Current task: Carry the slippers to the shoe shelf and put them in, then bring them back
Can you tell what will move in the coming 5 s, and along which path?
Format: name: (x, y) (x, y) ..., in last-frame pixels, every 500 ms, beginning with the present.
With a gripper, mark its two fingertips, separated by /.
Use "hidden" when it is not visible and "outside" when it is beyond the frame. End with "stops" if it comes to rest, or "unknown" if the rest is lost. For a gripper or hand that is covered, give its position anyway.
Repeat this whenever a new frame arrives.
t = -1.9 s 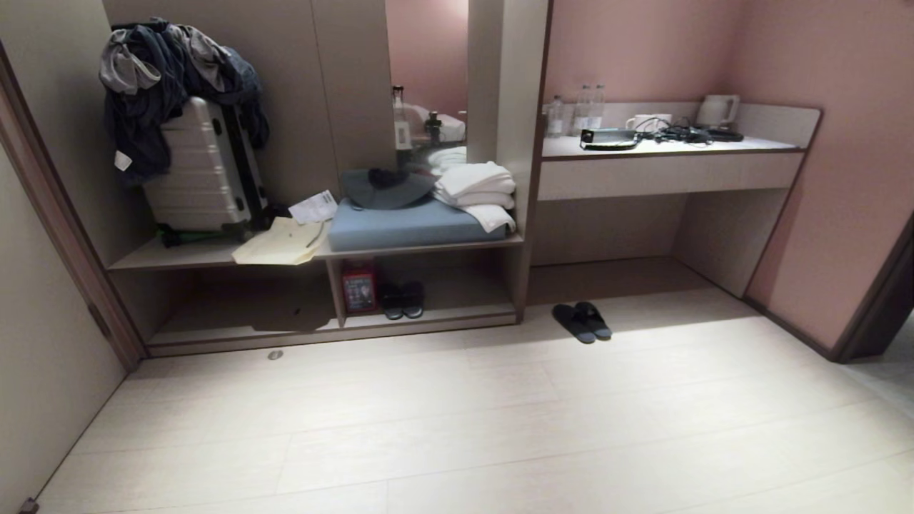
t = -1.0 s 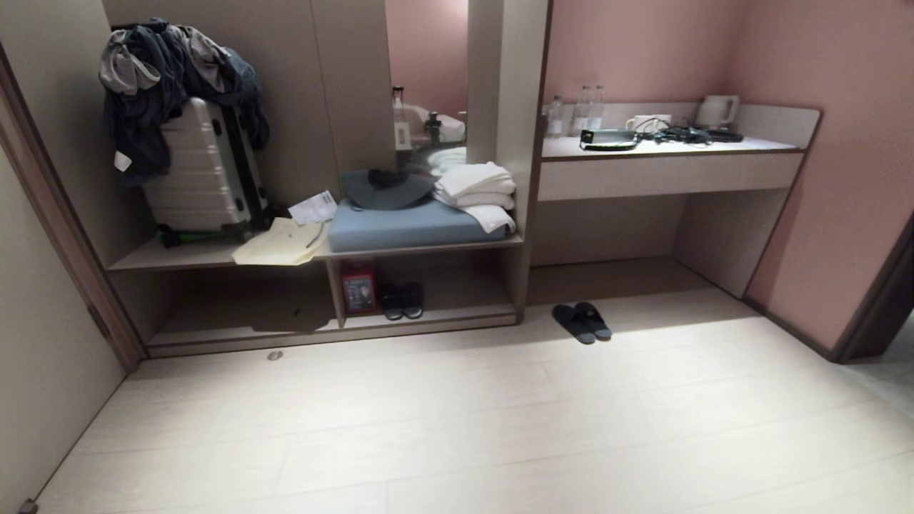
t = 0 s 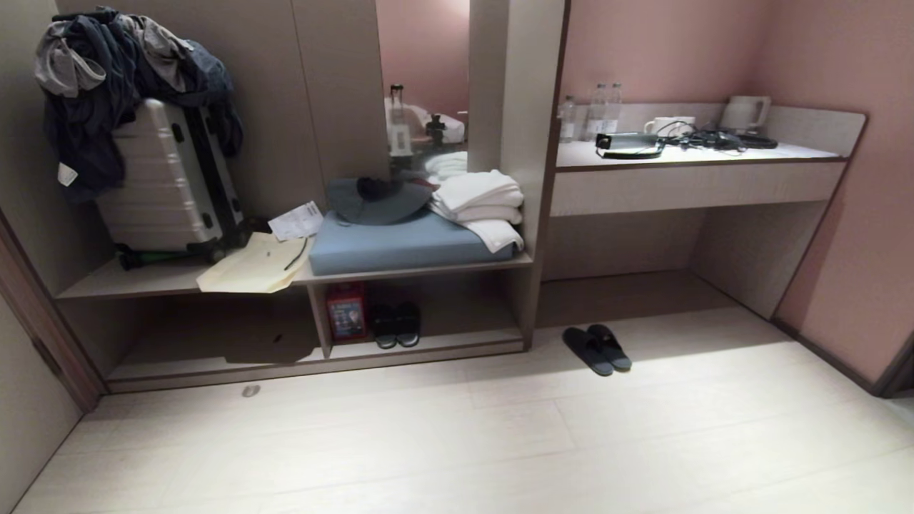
pair of dark slippers: (597, 348) (606, 365) (615, 385) (629, 407) (643, 431) (653, 452) (649, 462) (628, 463) (596, 464) (563, 465) (532, 466)

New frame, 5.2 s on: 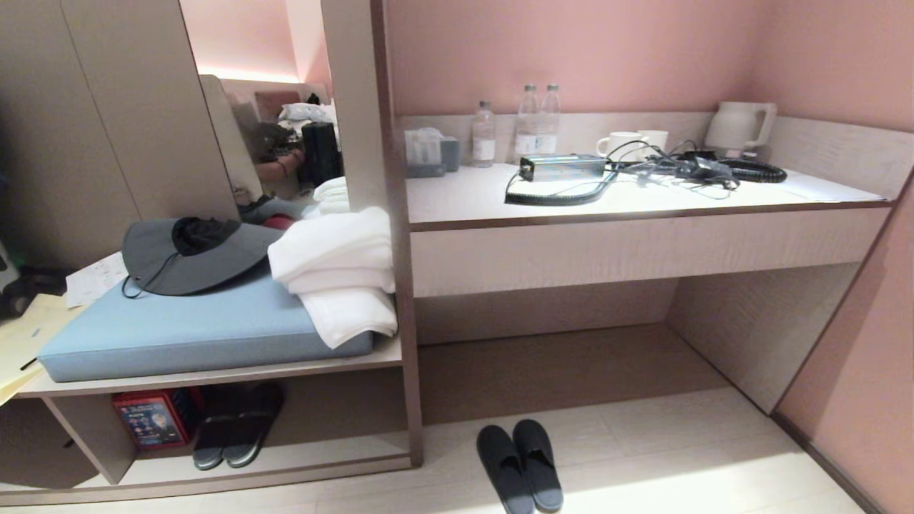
pair of dark slippers: (520, 467) (500, 469) (527, 475) (532, 468) (537, 460) (540, 447) (540, 424) (542, 403) (544, 381) (547, 360) (552, 339)

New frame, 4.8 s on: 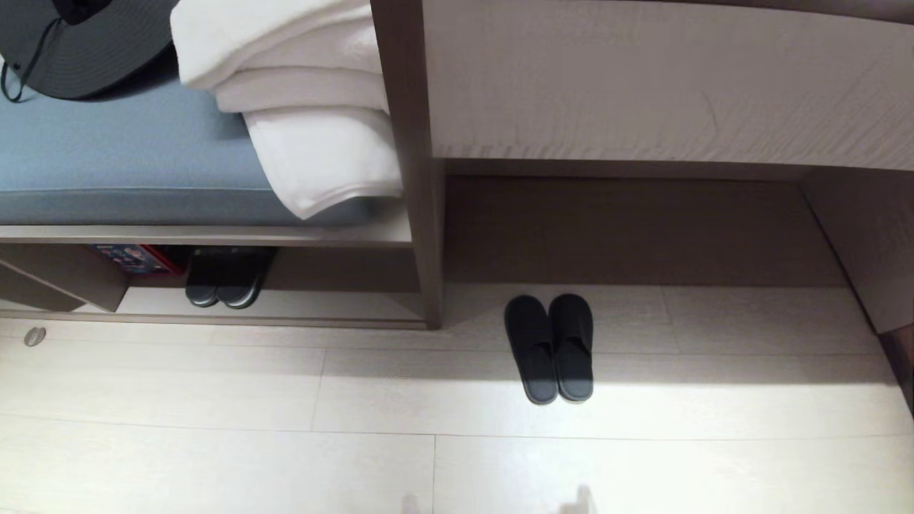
pair of dark slippers: (550, 347) (555, 327) (563, 304) (572, 283) (581, 263) (597, 239) (616, 215) (633, 196) stops
robot's right gripper: outside outside outside outside outside outside outside outside (849, 414)/(851, 414) (666, 308)/(676, 306) (622, 265)/(670, 252)

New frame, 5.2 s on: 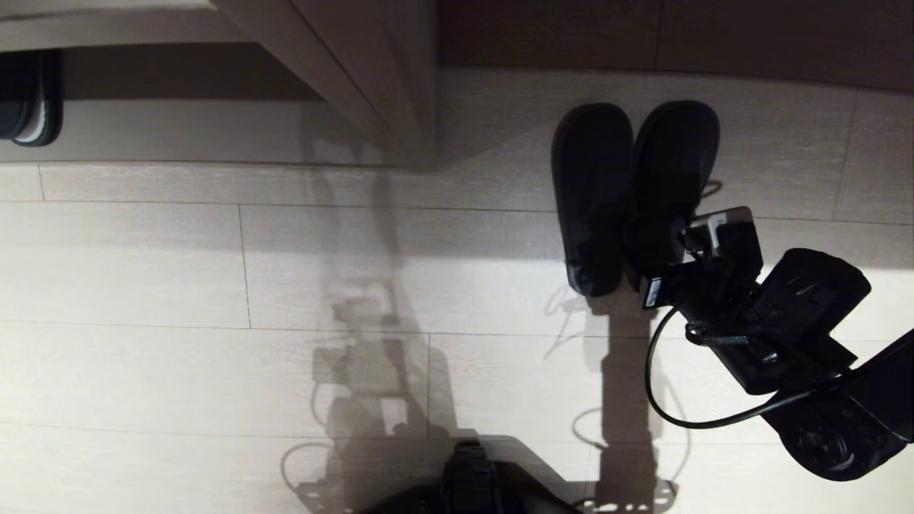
pair of dark slippers: (634, 194) (634, 194) (634, 194) (634, 193) (638, 188) (655, 189) (704, 212) (851, 303) (903, 407) (901, 479) (903, 495)
robot's right gripper: (621, 250)/(679, 237) (608, 221)/(675, 211) (601, 208)/(671, 200) (597, 191)/(668, 184) (612, 183)/(653, 179) (643, 183)/(646, 183) (697, 196)/(699, 196) (839, 261)/(842, 260) outside outside outside

